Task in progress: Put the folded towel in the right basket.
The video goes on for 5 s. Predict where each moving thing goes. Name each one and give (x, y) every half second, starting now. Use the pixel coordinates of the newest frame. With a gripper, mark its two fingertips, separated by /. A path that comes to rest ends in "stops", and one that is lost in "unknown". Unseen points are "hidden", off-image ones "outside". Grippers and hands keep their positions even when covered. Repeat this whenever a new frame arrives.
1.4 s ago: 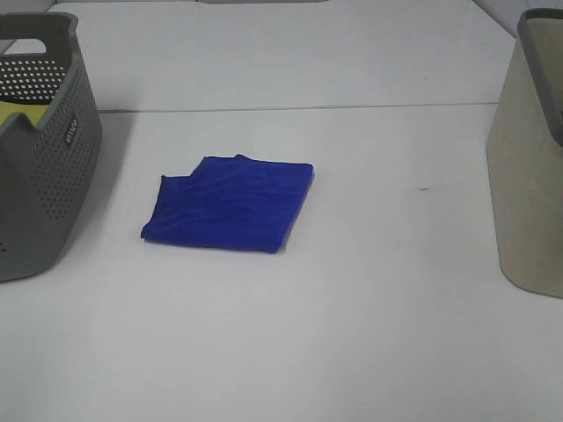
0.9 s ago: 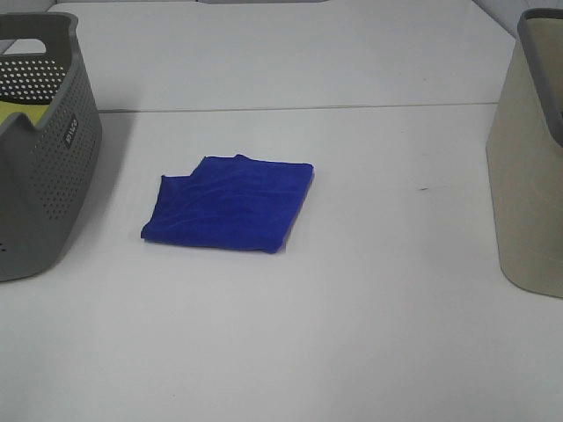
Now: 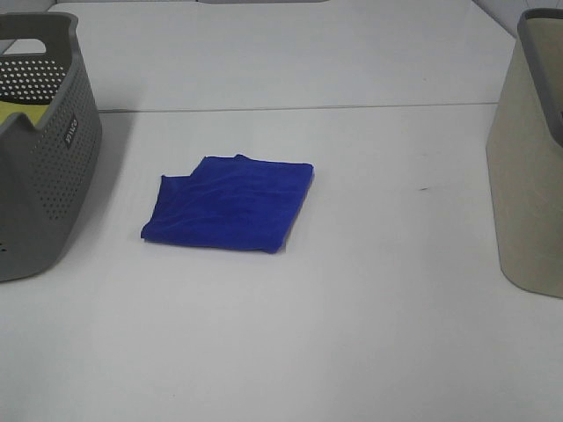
black robot gripper: outside outside outside outside outside outside outside (327, 0)/(365, 21) (265, 90)/(310, 119) (255, 160)/(304, 190) (264, 192)/(311, 220)

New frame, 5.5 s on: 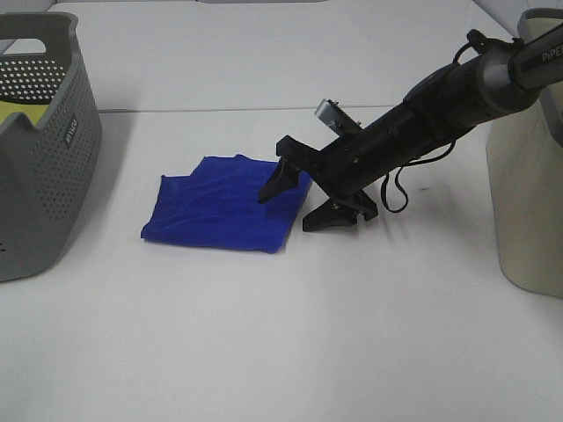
folded blue towel: (230, 203) (211, 204) (199, 203) (220, 182) (241, 160) (276, 116) (376, 30) (495, 12) (536, 62) (558, 92) (560, 97)
black robot gripper: (260, 199)/(304, 227) (202, 212)/(246, 240) (201, 218)/(228, 245) (217, 182)/(238, 201) (234, 146)/(248, 157) (269, 88)/(279, 94) (345, 0)/(355, 5) outside outside outside outside

